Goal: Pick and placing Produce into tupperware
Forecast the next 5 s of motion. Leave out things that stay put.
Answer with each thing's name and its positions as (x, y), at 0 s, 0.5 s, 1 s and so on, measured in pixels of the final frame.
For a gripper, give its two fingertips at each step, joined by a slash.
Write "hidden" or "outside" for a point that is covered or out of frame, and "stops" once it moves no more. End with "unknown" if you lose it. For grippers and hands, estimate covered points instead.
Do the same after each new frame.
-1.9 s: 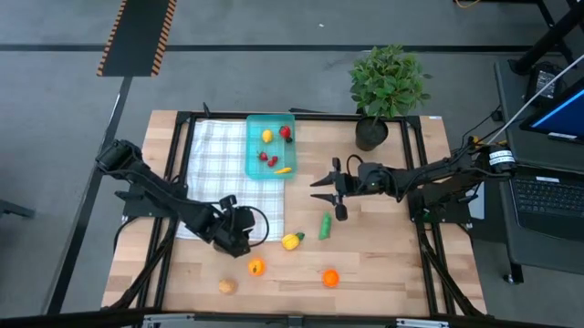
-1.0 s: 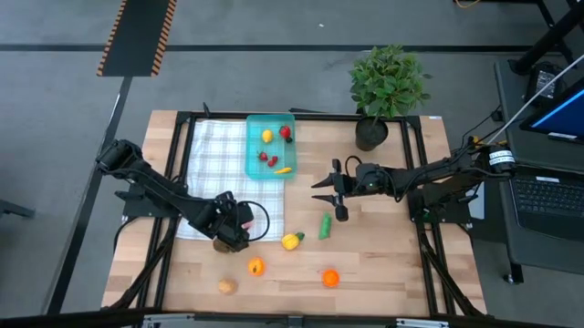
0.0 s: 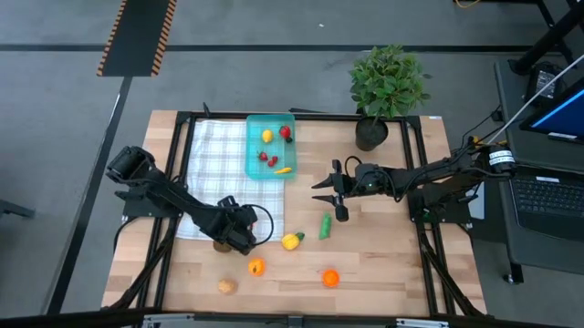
small pink produce: hidden hidden hidden hidden hidden hidden hidden hidden (274, 210) (267, 200) (265, 174)
robot's left gripper: (244, 214)/(251, 228) (246, 214)/(253, 228) (246, 217)/(251, 228) (248, 218)/(252, 228) (248, 220)/(252, 228) (249, 222)/(251, 226) (254, 216)/(255, 219) (271, 213)/(272, 215) (277, 211)/(277, 213) (271, 201)/(271, 202) (268, 173)/(269, 175)
robot's right gripper: (313, 197)/(312, 189) (313, 197)/(312, 189) (313, 197)/(312, 189) (313, 197)/(312, 189) (313, 197)/(312, 189) (313, 197)/(312, 189) (313, 197)/(312, 189) (313, 197)/(312, 189) (320, 196)/(319, 188) (320, 196)/(319, 188) (320, 184)/(321, 176)

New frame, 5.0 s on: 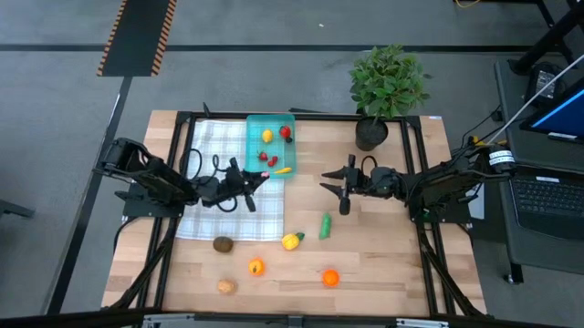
small pink produce: (265, 174) (273, 158) (276, 155) (273, 158) hidden hidden hidden hidden (267, 171) stops
robot's left gripper: (268, 173)/(269, 175) (277, 157)/(278, 159) (279, 153)/(280, 154) (272, 160)/(272, 162) (267, 159)/(267, 161) (268, 162)/(269, 164) (267, 159)/(270, 167) (282, 165)/(284, 173) (272, 182)/(273, 189) (260, 194)/(262, 200) (259, 199)/(260, 204)
robot's right gripper: (320, 184)/(321, 176) (320, 182)/(322, 174) (320, 183)/(322, 175) (320, 183)/(322, 176) (321, 184)/(322, 176) (321, 184)/(322, 177) (321, 184)/(323, 177) (321, 185)/(323, 178) (319, 206)/(318, 198) (321, 219)/(319, 207) (332, 232)/(323, 221)

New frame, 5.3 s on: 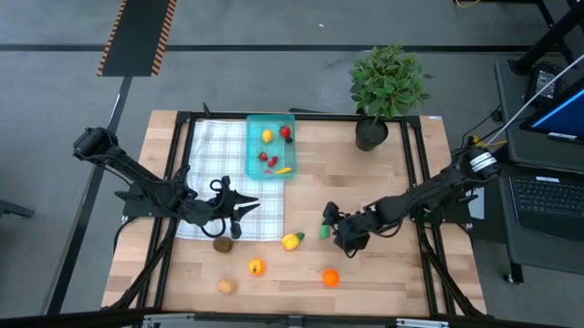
green cucumber: (325, 226) (325, 226) (325, 226) (324, 225) (323, 224) (313, 218) (304, 212) (308, 201) (311, 190) (307, 177) (302, 165)
robot's left gripper: (259, 200)/(260, 204) (259, 200)/(259, 203) (259, 201)/(259, 202) (259, 201)/(259, 202) (258, 200)/(259, 203) (258, 199)/(259, 204) (258, 199)/(259, 205) (258, 195)/(259, 200) (256, 202)/(256, 205) (257, 191)/(257, 192) (252, 168)/(252, 169)
robot's right gripper: (333, 233)/(324, 224) (334, 231)/(323, 223) (330, 227)/(320, 219) (329, 224)/(320, 216) (327, 224)/(322, 218) (320, 225)/(316, 218) (307, 217)/(306, 209) (305, 197)/(305, 189) (312, 199)/(311, 191) (312, 185)/(313, 178) (306, 171)/(309, 164)

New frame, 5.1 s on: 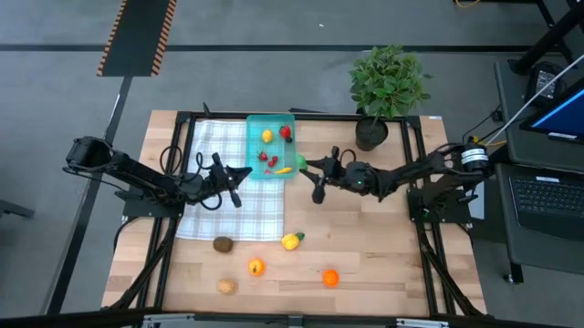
green cucumber: (301, 162) (284, 154) (279, 151) (278, 150) (278, 149) (284, 154) (289, 159) stops
robot's left gripper: (252, 168)/(252, 169) (252, 169)/(253, 171) (251, 169)/(253, 173) (251, 170)/(253, 174) (251, 171)/(253, 174) (252, 172)/(252, 173) (252, 172)/(252, 172) (256, 193)/(256, 195) (255, 206)/(255, 207) (253, 213)/(252, 215) (250, 228)/(250, 228)
robot's right gripper: (301, 169)/(304, 162) (282, 157)/(286, 151) (281, 158)/(285, 152) (283, 152)/(287, 148) (280, 153)/(284, 149) (278, 154)/(283, 149) (278, 155)/(282, 145) (280, 183)/(280, 171) (303, 198)/(301, 185) (310, 204)/(307, 190) (310, 203)/(307, 190)

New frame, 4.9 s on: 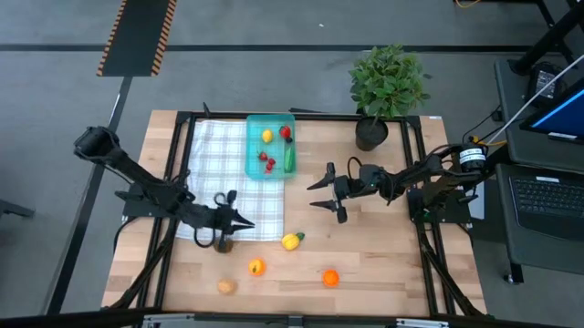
robot's left gripper: (255, 225)/(255, 226) (237, 242)/(237, 242) (224, 251)/(224, 251) (221, 249)/(221, 251) (223, 245)/(224, 254) (223, 240)/(224, 260) (221, 233)/(224, 253) (222, 234)/(224, 253) (222, 234)/(224, 252) (224, 235)/(225, 254) (227, 240)/(228, 259)

